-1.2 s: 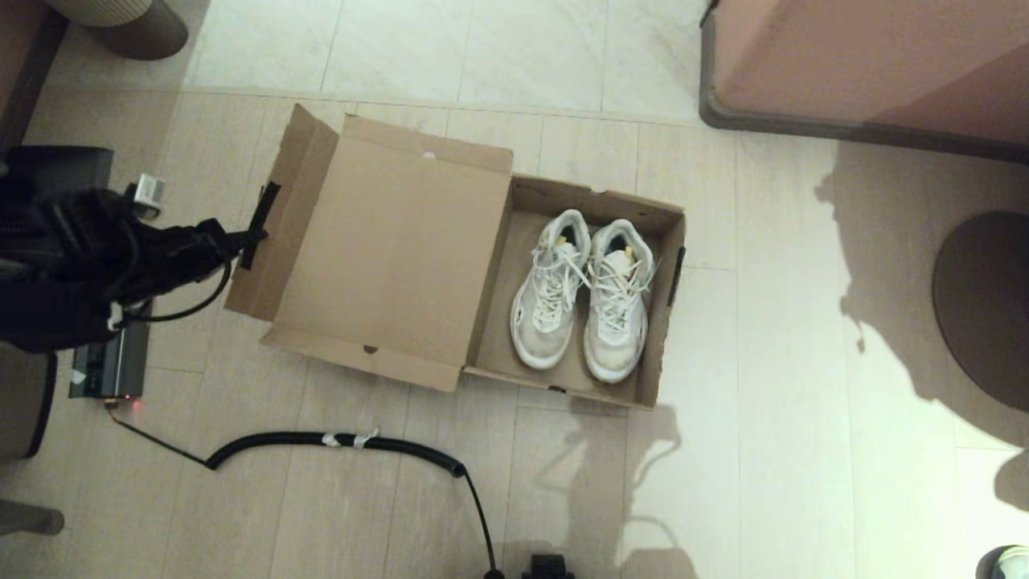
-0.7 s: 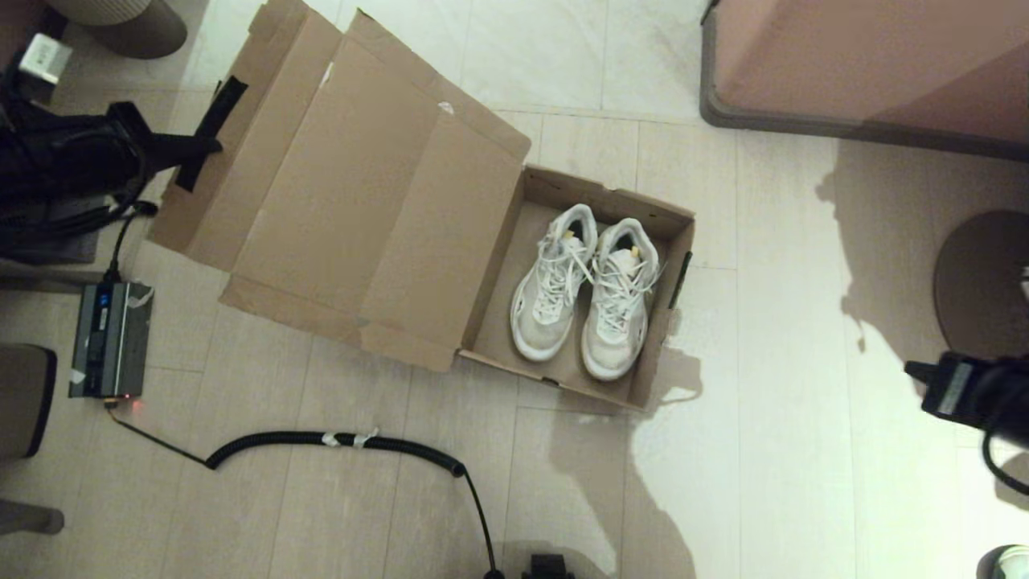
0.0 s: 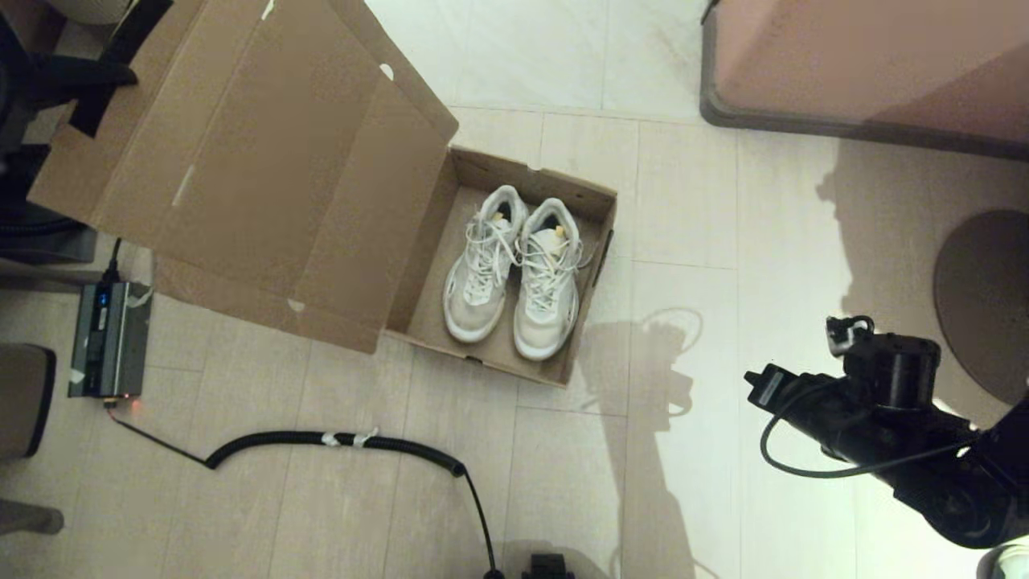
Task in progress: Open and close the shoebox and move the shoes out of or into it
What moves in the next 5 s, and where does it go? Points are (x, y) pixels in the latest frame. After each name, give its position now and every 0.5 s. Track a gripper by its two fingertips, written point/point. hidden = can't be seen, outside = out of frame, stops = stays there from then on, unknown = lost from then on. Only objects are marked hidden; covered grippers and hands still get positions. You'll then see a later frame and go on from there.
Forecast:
brown cardboard shoebox: (334, 193) (311, 204) (349, 247) (383, 273) (413, 280) (450, 283) (493, 283) (501, 286) stops
white sneaker: (482, 267) (441, 265) (452, 284) (459, 295) (461, 297) hidden hidden hidden hidden hidden hidden
white sneaker: (548, 280) (506, 271) (516, 279) (522, 283) (523, 284) hidden hidden hidden hidden hidden hidden
robot's left gripper: (100, 49)/(102, 47) (98, 7)/(99, 4) (177, 110)/(178, 107) (242, 218)/(243, 216) (254, 237)/(275, 211) (294, 235)/(328, 197) (361, 160)/(372, 73) (329, 217)/(359, 156) (271, 273)/(309, 255) (262, 287)/(264, 286) (282, 278)/(283, 277)
robot's right gripper: (752, 376)/(753, 377) (733, 386)/(734, 387) (734, 392)/(735, 393) (735, 395)/(737, 396) (737, 404)/(739, 405) (740, 408)/(742, 409) (742, 418)/(744, 419) (740, 408)/(742, 409) (767, 397)/(769, 398) (797, 382)/(800, 383) (812, 398)/(814, 399)

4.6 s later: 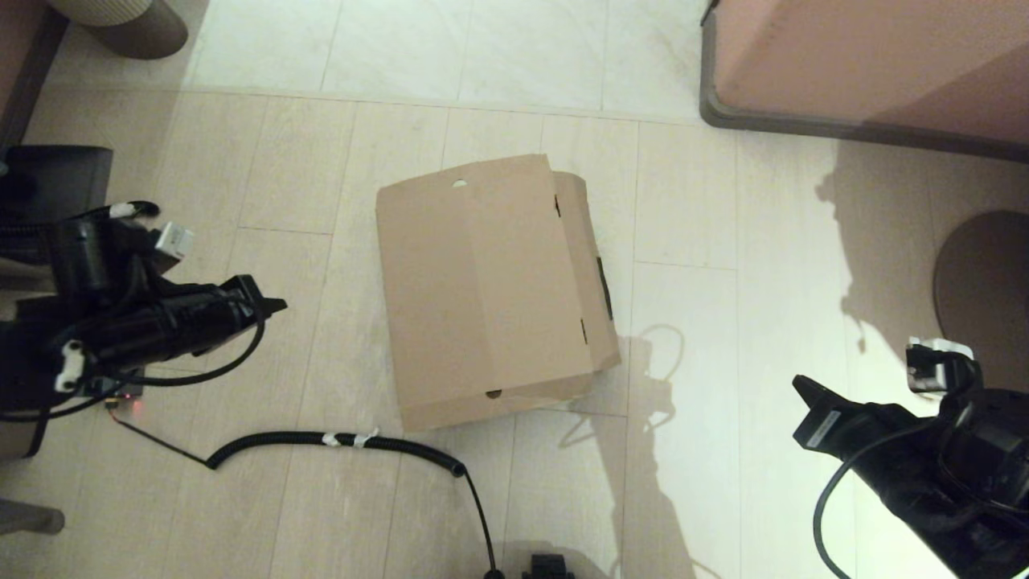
brown cardboard shoebox: (495, 291) (495, 291) (501, 292) (515, 293) (534, 294) (547, 293) stops
robot's left gripper: (264, 290)/(266, 289) (285, 276)/(287, 275) (347, 266)/(347, 265) (400, 257)/(401, 256) (423, 253)/(424, 252) (440, 236)/(441, 235) (370, 215)/(371, 214) (133, 312)/(136, 311) outside outside outside
robot's right gripper: (801, 382)/(803, 383) (813, 398)/(815, 398) (815, 406)/(818, 407) (822, 403)/(825, 403) (825, 402)/(827, 403) (840, 396)/(843, 397) (969, 408)/(972, 409) outside outside outside outside

